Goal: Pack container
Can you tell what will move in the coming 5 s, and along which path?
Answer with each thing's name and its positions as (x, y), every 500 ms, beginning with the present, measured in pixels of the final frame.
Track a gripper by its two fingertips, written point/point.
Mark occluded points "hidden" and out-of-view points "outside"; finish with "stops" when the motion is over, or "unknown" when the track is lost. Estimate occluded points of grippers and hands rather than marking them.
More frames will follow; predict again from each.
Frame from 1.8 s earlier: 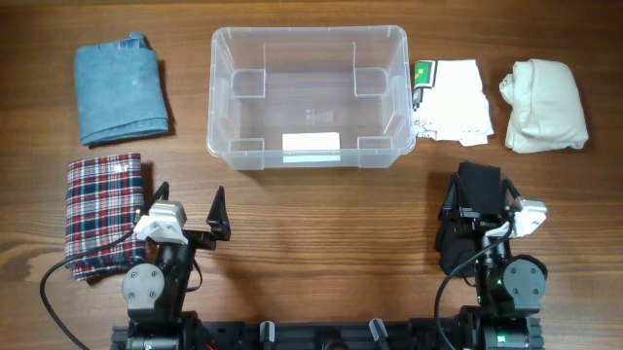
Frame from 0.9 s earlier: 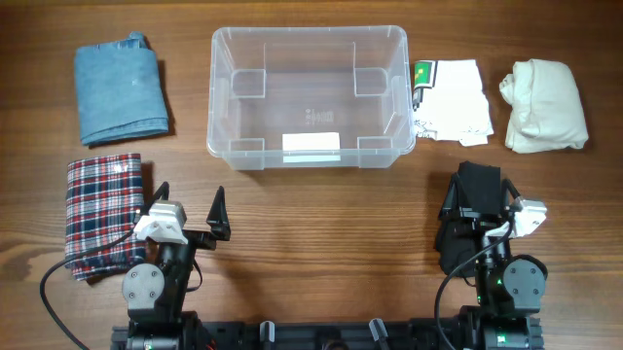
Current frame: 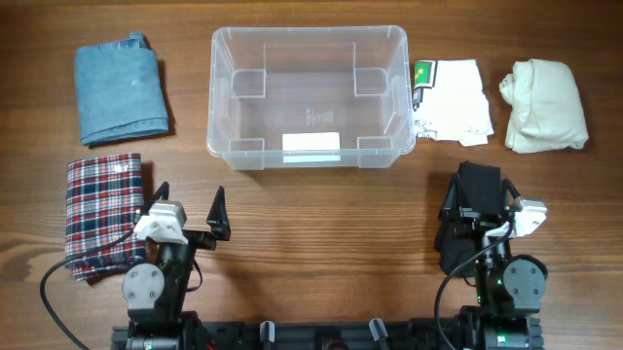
cream folded cloth: (545, 107) (545, 107) (545, 107) (545, 107) (545, 107) (545, 107) (545, 107) (544, 107) (546, 96) (550, 78) (510, 32)
robot's right gripper: (457, 175)/(503, 180) (466, 168)/(515, 171) (472, 136)/(537, 123) (527, 31)/(582, 31) (605, 20)/outside (595, 47)/outside (558, 95)/(596, 102) (543, 101)/(575, 111) (547, 105)/(557, 109) (560, 85)/(562, 87) outside

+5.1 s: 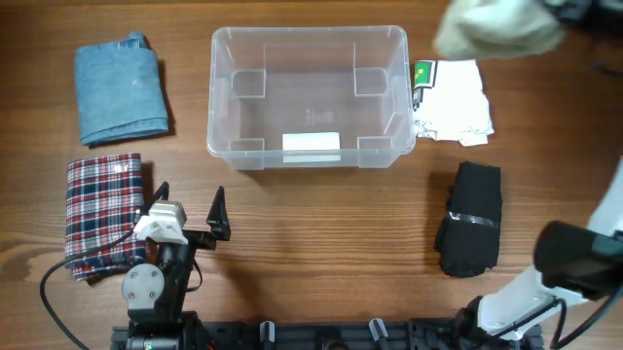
cream folded cloth: (499, 21) (367, 49) (285, 72) (279, 88) (272, 104) stops
robot's right gripper: outside (350, 40)/(356, 44) (287, 70)/(295, 72) (282, 90)/(290, 93) (274, 100)/(296, 108) (288, 98)/(327, 99) (289, 104)/(290, 103) (266, 125)/(267, 125) (262, 114)/(262, 114) (263, 53)/(263, 53) (268, 78)/(269, 78)

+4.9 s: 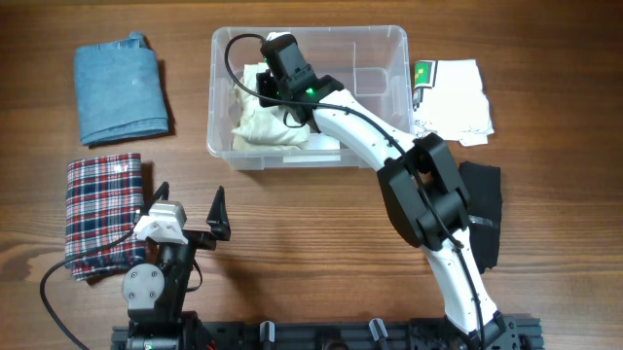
white shirt with green print: (452, 101) (452, 101) (452, 101) (452, 101) (452, 101) (452, 101) (452, 101) (452, 101) (451, 102) (476, 65) (449, 44)
robot's right gripper: (268, 80)/(269, 80) (319, 11)/(345, 4) (485, 35)/(544, 21) (467, 92)/(507, 88) (467, 91)/(507, 86) (469, 81)/(510, 74) (463, 92)/(502, 86) (457, 98)/(493, 93) (458, 99)/(471, 98) (475, 80)/(477, 80) (484, 4)/(486, 4)

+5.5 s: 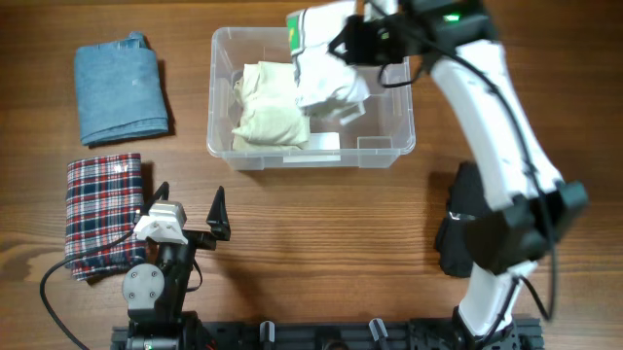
white shirt with green print: (327, 61) (326, 86) (330, 97) (336, 103) (339, 103) stops
robot's right gripper: (332, 50)/(335, 50) (334, 75)/(336, 75) (343, 85)/(345, 85) (342, 84)/(358, 85) (333, 84)/(336, 84) (302, 101)/(303, 101) (308, 109)/(308, 109) (317, 112)/(318, 112) (322, 97)/(324, 96) (324, 112)/(326, 112) (318, 115)/(318, 114)

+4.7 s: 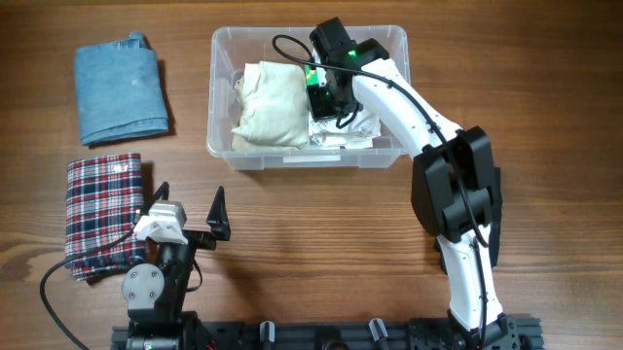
black taped garment: (471, 220) (471, 220) (471, 220) (471, 220) (471, 220) (472, 217) (476, 194) (471, 142) (474, 133) (473, 132) (474, 120)
robot's right gripper: (321, 114)/(323, 114) (325, 101)/(334, 100) (431, 87)/(476, 87) (473, 145)/(519, 155) (469, 192)/(469, 192) (464, 200)/(464, 201) (476, 187)/(476, 187) (467, 121)/(469, 122) (509, 105)/(529, 119) (482, 133)/(511, 163) (474, 134)/(492, 157)

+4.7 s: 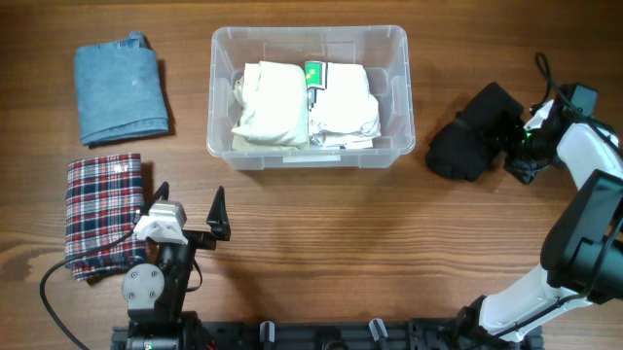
black taped garment: (473, 132) (475, 112) (476, 91) (433, 72) (361, 82) (357, 92) (358, 97) stops
robot's right gripper: (476, 133)/(504, 163) (479, 137)/(487, 148) (485, 109)/(487, 111) (458, 58)/(459, 59) (369, 84)/(372, 84) (356, 88)/(390, 90) (375, 61)/(376, 61) (365, 71)/(365, 71) (365, 60)/(365, 60) (357, 105)/(357, 105) (358, 93)/(358, 93)

